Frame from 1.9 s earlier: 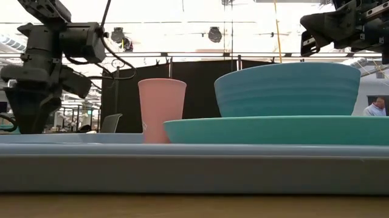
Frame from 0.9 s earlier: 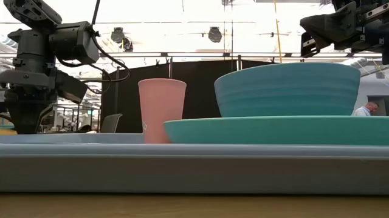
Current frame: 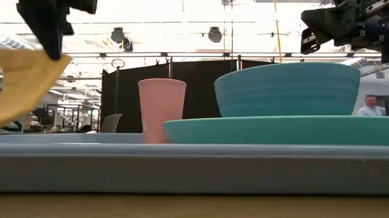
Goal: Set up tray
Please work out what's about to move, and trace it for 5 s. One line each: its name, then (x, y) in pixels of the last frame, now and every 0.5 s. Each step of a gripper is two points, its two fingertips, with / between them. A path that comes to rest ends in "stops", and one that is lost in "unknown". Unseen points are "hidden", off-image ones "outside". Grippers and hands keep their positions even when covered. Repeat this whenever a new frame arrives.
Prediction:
yellow cloth napkin: (24, 82) (16, 67) (9, 47) (8, 22) (39, 53) (68, 83) (40, 62) hidden (33, 76) (63, 98) hidden
robot's left gripper: (58, 60)/(58, 60) (56, 0)/outside outside outside outside (93, 42)/(92, 42) outside outside outside (69, 56)/(68, 56) outside

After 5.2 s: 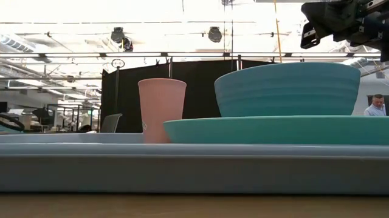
yellow cloth napkin: hidden hidden (30, 70) (84, 121) (102, 139) (102, 139) (100, 139) (88, 141) stops
blue bowl: (288, 94) (288, 94) (288, 94) (288, 94) (288, 94) (288, 94) (289, 94) (298, 93) stops
robot's left gripper: outside outside (53, 18)/(53, 17) (100, 62)/(98, 57) (82, 67)/(72, 61) (8, 125)/(7, 125) outside outside (80, 86)/(71, 83) (100, 124)/(81, 123) (97, 140)/(78, 139)

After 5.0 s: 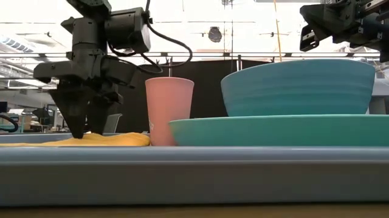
yellow cloth napkin: (88, 141) (88, 139) (85, 137) (80, 138) stops
robot's left gripper: (97, 140)/(78, 139) (84, 143)/(82, 143) (67, 143)/(66, 143) (72, 144)/(63, 143) (77, 124)/(60, 119) (122, 56)/(120, 53) (125, 65)/(125, 65) (109, 99)/(109, 99) (87, 94)/(91, 93) (69, 120)/(79, 121) (67, 135)/(80, 137)
robot's right gripper: (300, 8)/(300, 8) (300, 8)/(300, 8) (300, 8)/(300, 8) (300, 8)/(300, 8) (300, 7)/(300, 7) (300, 8)/(300, 8) (288, 36)/(288, 36) (281, 42)/(281, 42) (279, 52)/(279, 52) (279, 53)/(279, 53) (280, 59)/(280, 59)

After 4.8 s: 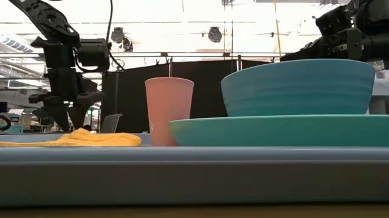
spoon with orange handle: hidden hidden hidden hidden hidden (77, 80) (79, 97) (80, 114) (78, 129) (84, 130) (97, 141)
robot's left gripper: (71, 132)/(83, 133) (65, 141)/(75, 143) (71, 145)/(72, 145) (97, 117)/(98, 117) (101, 76)/(102, 76) (98, 88)/(99, 87) (94, 92)/(95, 92) (98, 116)/(100, 116) (100, 125)/(102, 125) (104, 127)/(106, 126) (100, 128)/(113, 125)

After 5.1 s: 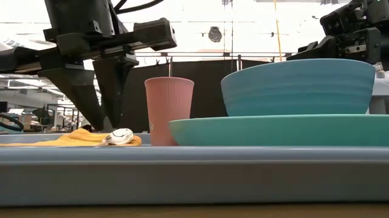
robot's left gripper: (101, 128)/(114, 125) (66, 54)/(74, 55) (97, 90)/(102, 91) (118, 103)/(121, 103) (119, 124)/(121, 124) (121, 128)/(122, 128) (117, 128)/(118, 129) (114, 138)/(115, 138) (116, 151)/(117, 152) (124, 137)/(125, 137) (110, 132)/(110, 132)

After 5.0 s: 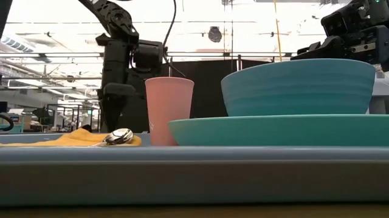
knife with cream handle: hidden hidden hidden (131, 128) (122, 94) (97, 58) (71, 55) (59, 81) (53, 105) (48, 127) (44, 136)
robot's left gripper: (110, 132)/(110, 132) (108, 134)/(113, 136) (103, 149)/(106, 150) (121, 140)/(122, 140) (125, 97)/(126, 97) (89, 53)/(93, 52) (85, 68)/(93, 66) (73, 105)/(83, 102) (58, 118)/(67, 116) (55, 131)/(65, 130) (50, 140)/(61, 139)

